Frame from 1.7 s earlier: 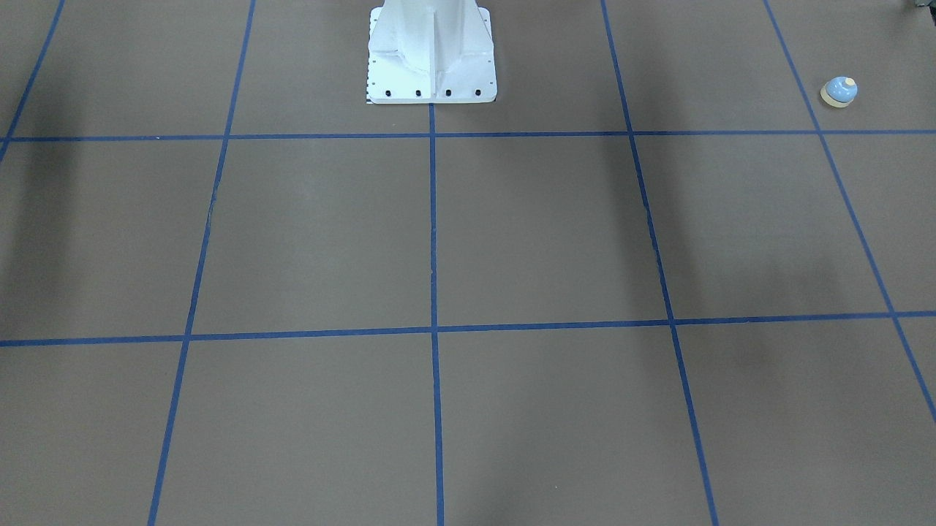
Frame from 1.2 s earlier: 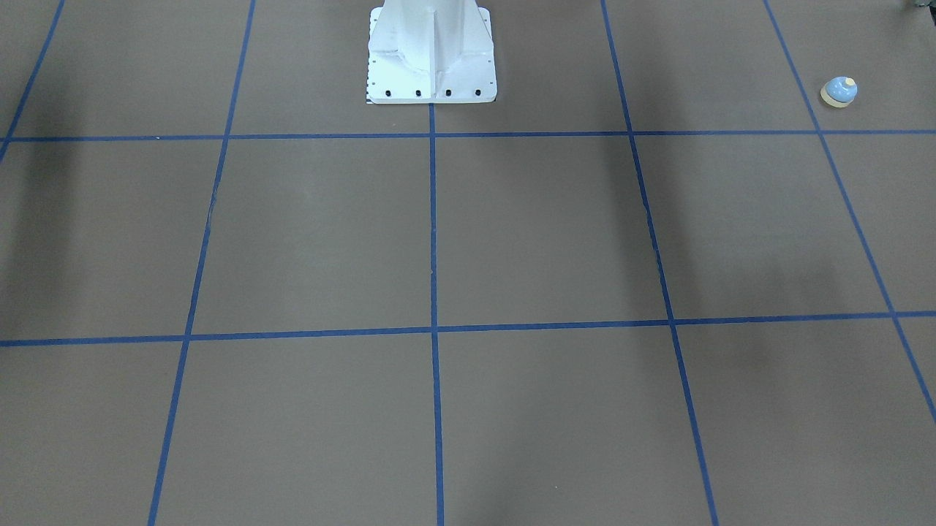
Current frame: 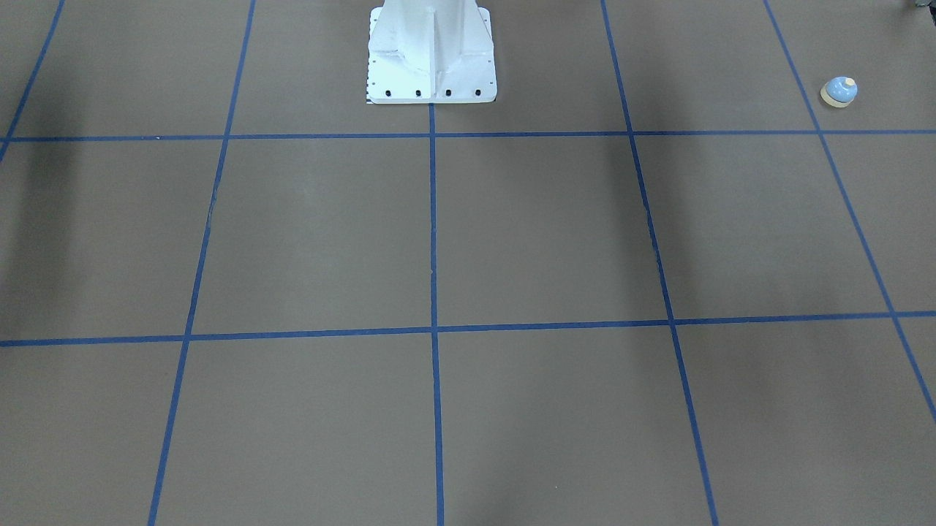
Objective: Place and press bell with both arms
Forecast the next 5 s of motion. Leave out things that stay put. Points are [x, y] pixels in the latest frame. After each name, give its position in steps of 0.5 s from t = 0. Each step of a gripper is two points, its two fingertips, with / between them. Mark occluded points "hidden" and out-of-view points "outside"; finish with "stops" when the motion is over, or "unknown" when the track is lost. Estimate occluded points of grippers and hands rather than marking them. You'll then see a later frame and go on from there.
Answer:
robot's left gripper: outside outside outside/[889, 151] [912, 129]/[868, 120] [889, 108]/[849, 99] [868, 101]/[828, 95] [867, 97]/[827, 92] [865, 96]/[825, 91] [860, 96]/[820, 90] [850, 97]/[822, 92] [848, 97]/[821, 91]

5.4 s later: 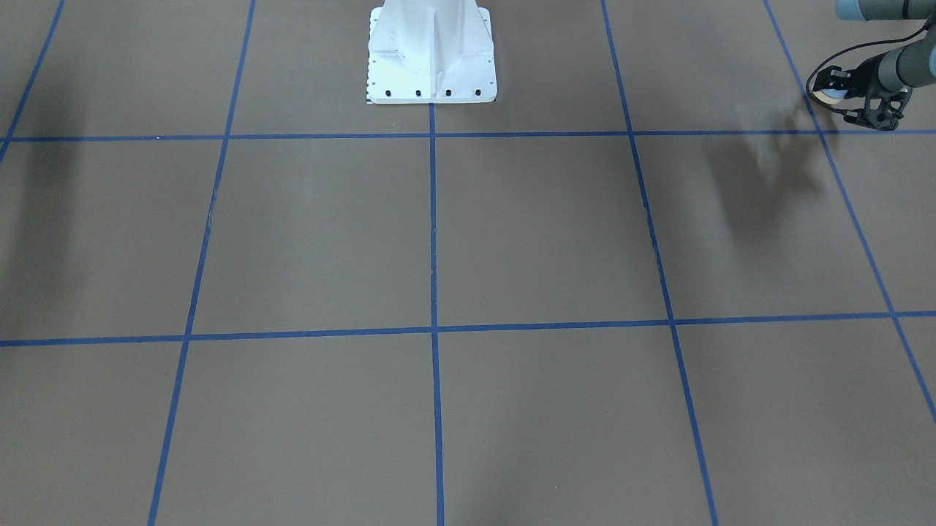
small blue bell: [831, 91] [809, 112] [747, 158] [683, 205] [607, 248] [496, 281] hidden hidden hidden hidden [449, 304]
robot's left gripper: [842, 95]/[814, 88] [821, 119]/[793, 111] [789, 167]/[759, 160] [737, 209]/[702, 204] [625, 251]/[587, 252] [513, 280]/[475, 285] [472, 288]/[435, 294] [467, 295]/[431, 300] [472, 295]/[420, 302] [495, 307]/[439, 314] [630, 314]/[571, 314]

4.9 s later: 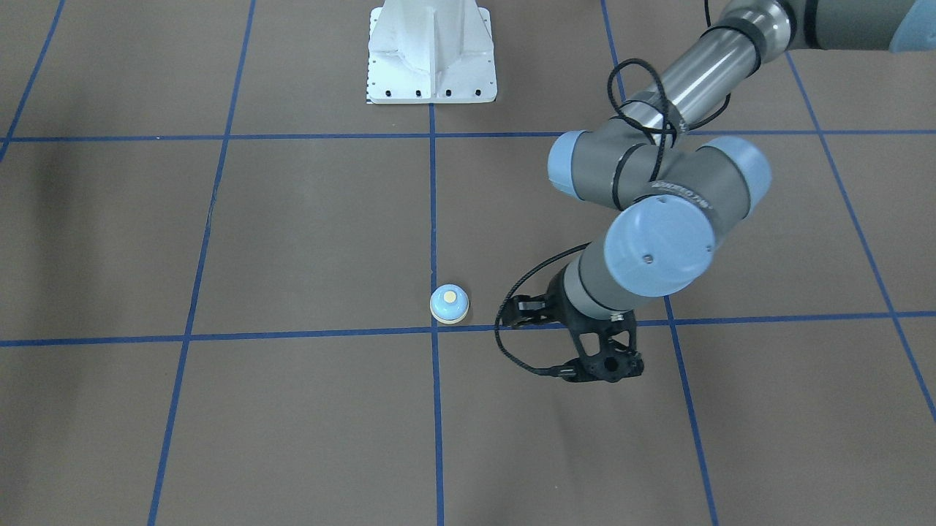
robot's left gripper: [613, 316]/[554, 317] [811, 295]/[748, 284] outside/[920, 224] outside outside outside outside outside outside outside outside
robot's right gripper: outside [46, 216]/outside [214, 216]/[146, 238] [343, 233]/[279, 250] [437, 261]/[386, 271] [447, 281]/[443, 282] [451, 291]/[451, 291] [446, 293]/[446, 293] [447, 290]/[447, 290] [457, 290]/[457, 290] [435, 298]/[425, 299]

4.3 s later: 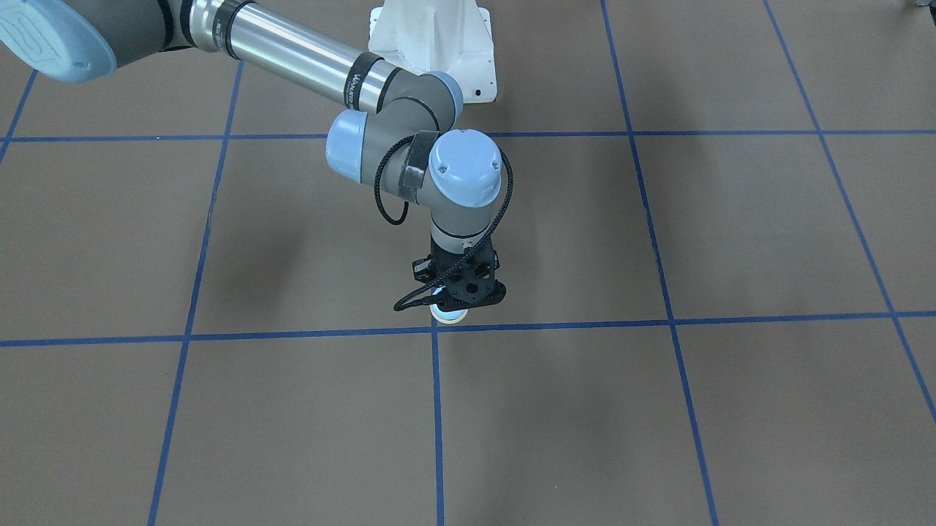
robot's right gripper: [451, 289]/[451, 289] [457, 292]/[457, 292] [381, 310]/[341, 317] [121, 326]/[45, 346] outside outside outside stops

